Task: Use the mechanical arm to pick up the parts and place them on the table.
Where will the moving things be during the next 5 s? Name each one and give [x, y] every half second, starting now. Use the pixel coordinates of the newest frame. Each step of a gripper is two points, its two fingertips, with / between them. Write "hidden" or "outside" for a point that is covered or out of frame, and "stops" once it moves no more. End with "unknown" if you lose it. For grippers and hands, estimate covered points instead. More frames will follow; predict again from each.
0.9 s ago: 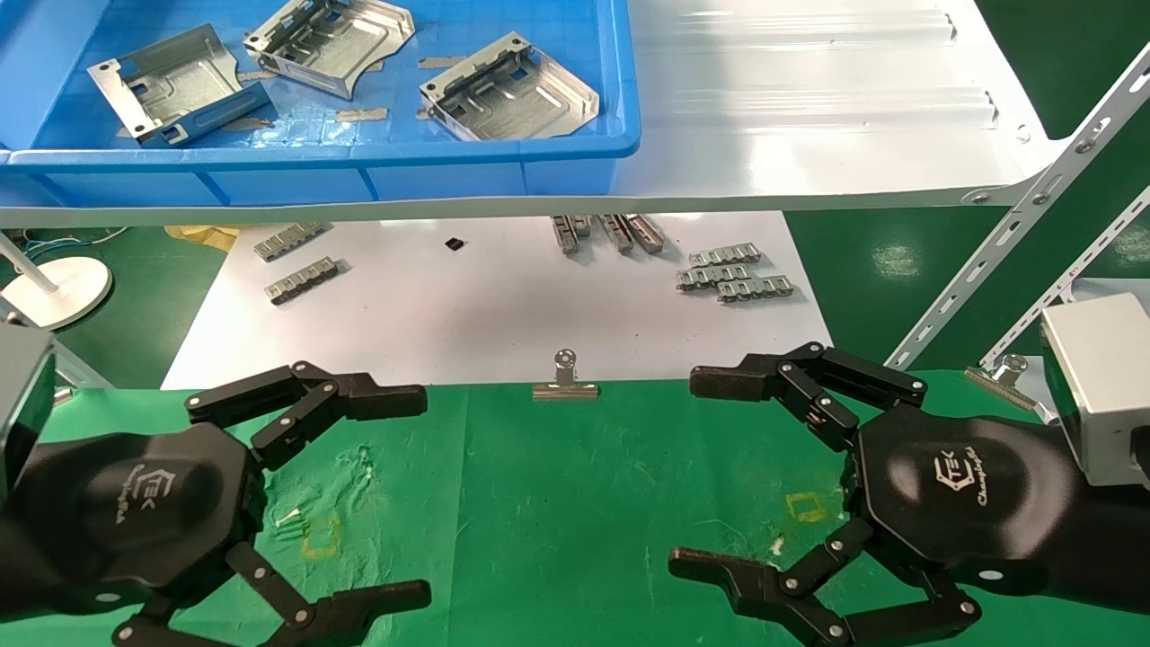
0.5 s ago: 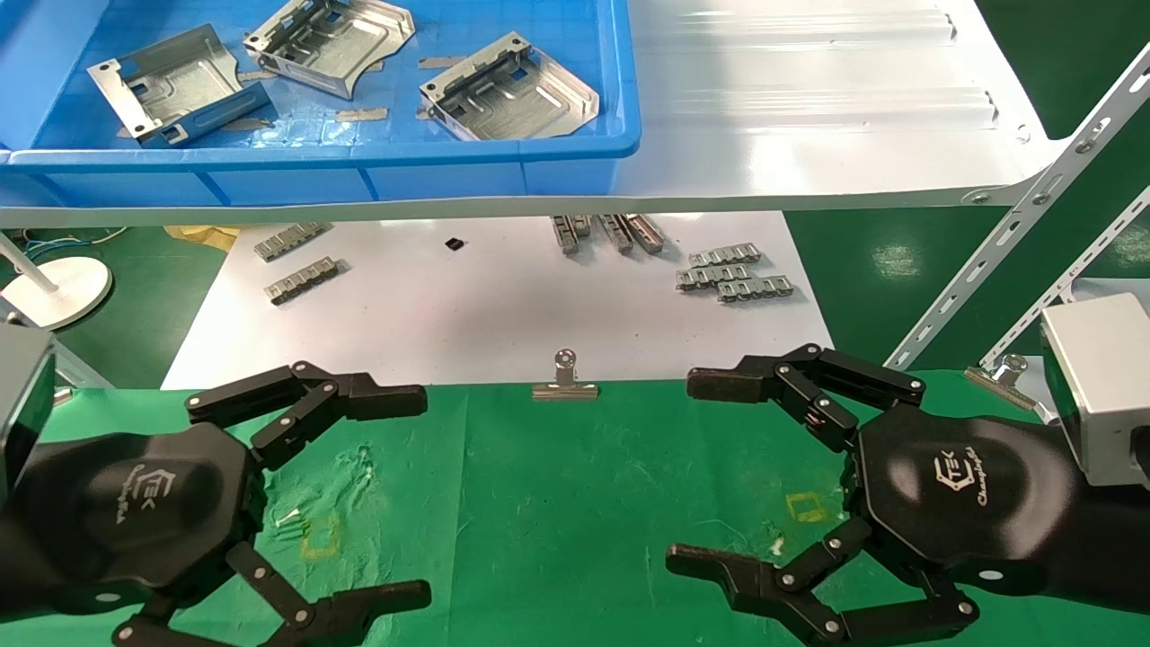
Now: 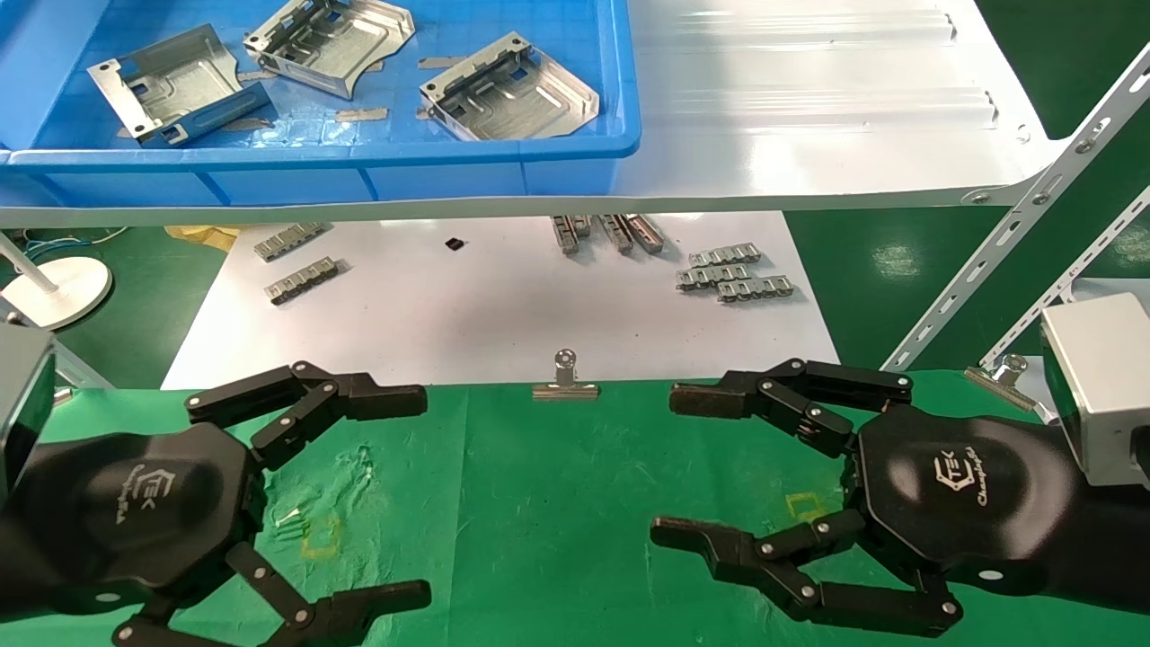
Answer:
stamped metal bracket: [331, 41] [331, 41] [331, 41] [331, 41] [331, 41] [331, 41] [334, 42] [341, 45] [406, 54] [420, 147] [336, 325]
robot's left gripper: [449, 577]/[443, 417] [449, 577]/[443, 417] [453, 477]/[437, 332] [465, 127]/[416, 39] [392, 2]/outside [364, 16]/outside [346, 22]/outside [341, 18]/[319, 6] [403, 4]/outside [424, 78]/[419, 63] [355, 263]/[353, 248]
robot's right gripper: [762, 507]/[761, 397] [746, 472]/[747, 422] [743, 452]/[743, 440] [743, 449]/[743, 442] [743, 449]/[743, 442] [743, 450]/[743, 442] [745, 467]/[745, 427] [758, 500]/[757, 401] [773, 524]/[770, 387] stops

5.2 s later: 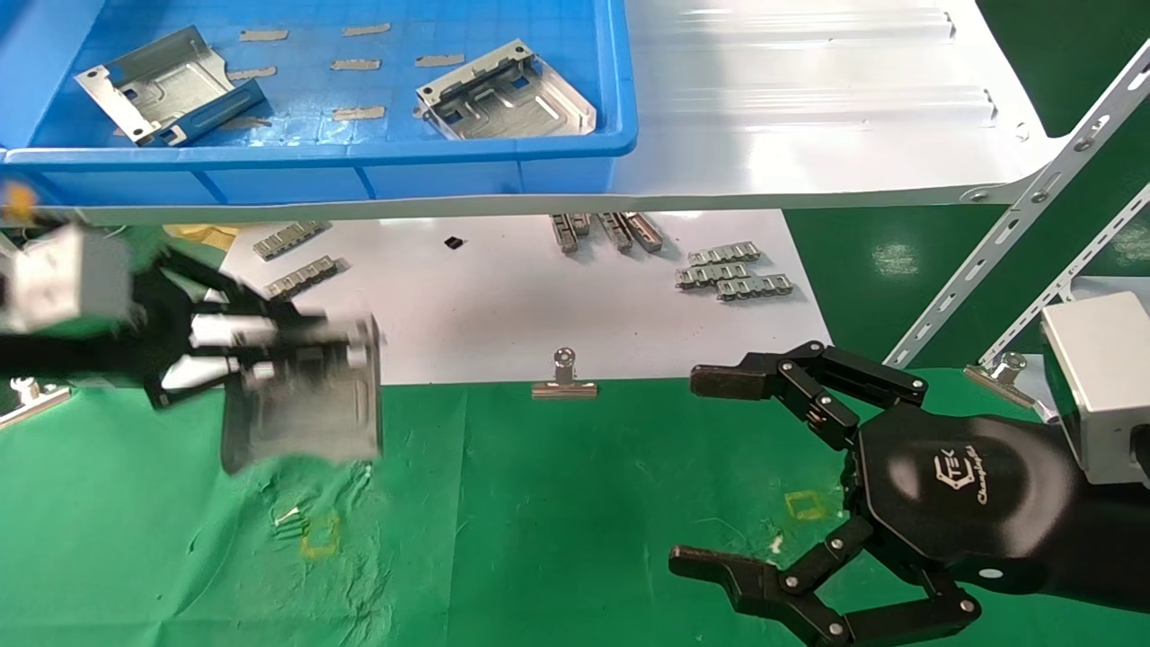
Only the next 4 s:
stamped metal bracket: [302, 395] [306, 444] [310, 492] [320, 507] [331, 513] stops
robot's left gripper: [337, 311]/[336, 297] [323, 427]/[324, 415] [337, 463]/[338, 452] [338, 473]/[338, 446] [328, 435]/[316, 380] [341, 440]/[323, 364] [379, 435]/[358, 350] [409, 446]/[389, 348] [433, 498]/[420, 373]

